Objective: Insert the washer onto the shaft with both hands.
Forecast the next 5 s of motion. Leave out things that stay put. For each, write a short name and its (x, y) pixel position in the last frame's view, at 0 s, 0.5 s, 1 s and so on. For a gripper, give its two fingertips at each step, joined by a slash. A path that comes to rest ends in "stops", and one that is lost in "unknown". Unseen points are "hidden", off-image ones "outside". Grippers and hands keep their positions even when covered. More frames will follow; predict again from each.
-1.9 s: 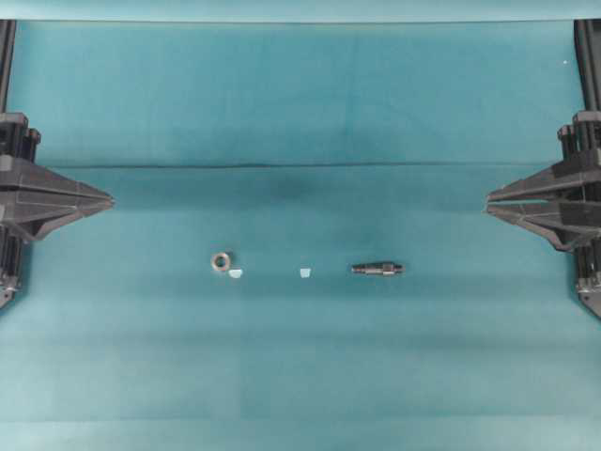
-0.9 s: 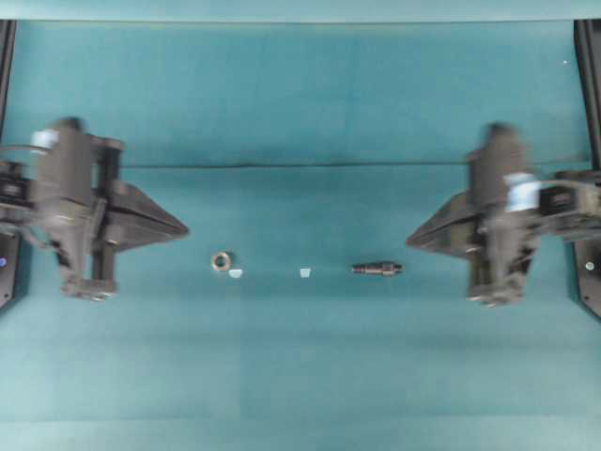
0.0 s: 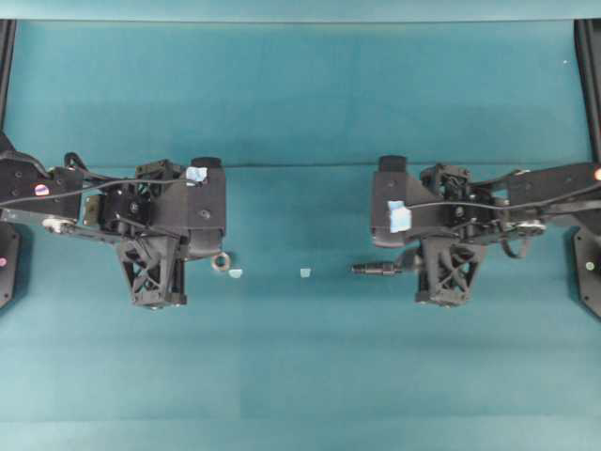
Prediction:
robot's left gripper: (220, 252)/(220, 254) (217, 222)/(216, 281) (219, 227)/(218, 283) (228, 232)/(227, 286) (229, 234)/(228, 287) (230, 234)/(230, 287) (229, 235)/(229, 287) (229, 235)/(228, 287) (227, 247)/(227, 276) stops
robot's right gripper: (400, 259)/(400, 249) (390, 284)/(392, 221) (385, 291)/(386, 230) (386, 301)/(385, 241) (390, 302)/(389, 242) (393, 301)/(392, 243) (392, 301)/(392, 242) (393, 300)/(392, 243) (393, 275)/(393, 253) (393, 268)/(393, 260) (393, 267)/(393, 261)

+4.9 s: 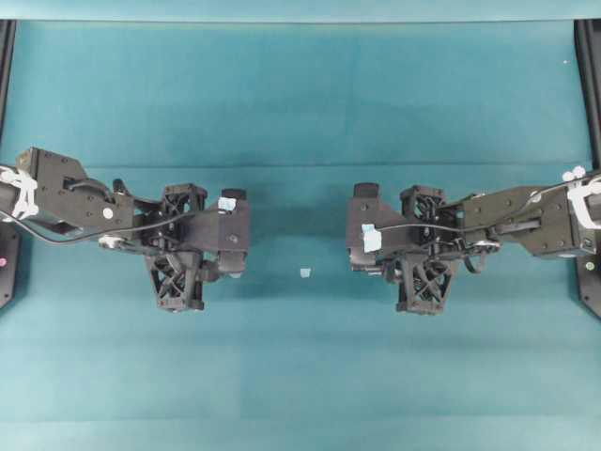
silver metal washer: hidden hidden hidden hidden hidden (250, 254) (263, 259) (272, 266) (284, 271) (296, 275) (302, 279)
dark metal shaft: (377, 268) (376, 267) (376, 267) (375, 269) (369, 267) (363, 271) (355, 277) (346, 280) (337, 282) (327, 283) (322, 284)
robot's left gripper: (225, 252)/(225, 272) (226, 251)/(225, 272) (226, 251)/(226, 271) (231, 247)/(230, 268) (235, 249)/(235, 270) (255, 246)/(255, 268) (263, 248)/(264, 270) (271, 251)/(272, 273) (289, 262)/(290, 284) (301, 263)/(301, 286) (301, 268)/(302, 291)
robot's right gripper: (393, 267)/(393, 261) (393, 267)/(393, 262) (393, 269)/(393, 263) (389, 273)/(389, 267) (382, 273)/(382, 267) (380, 278)/(380, 272) (371, 284)/(371, 278) (361, 291)/(361, 286) (353, 292)/(353, 286) (342, 292)/(342, 287) (338, 292)/(338, 286)

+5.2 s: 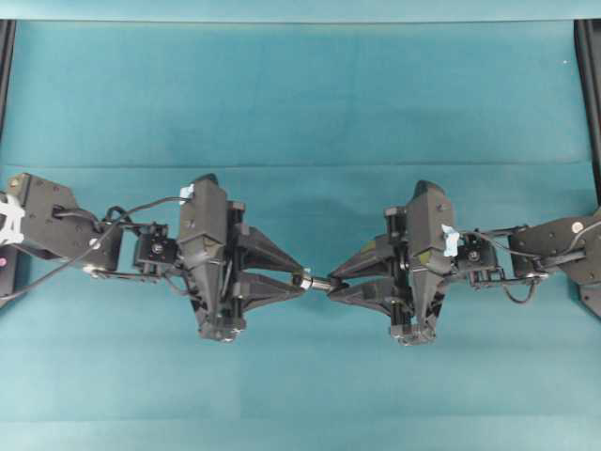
silver metal washer: (302, 281) (314, 285) (317, 286) (320, 287) stops
robot's left gripper: (302, 269)/(303, 291) (314, 274)/(314, 297) (320, 277)/(321, 299) (320, 278)/(321, 300) (322, 267)/(325, 314) (318, 263)/(321, 316) (283, 246)/(286, 299) (225, 242)/(226, 296) (199, 238)/(198, 292) stops

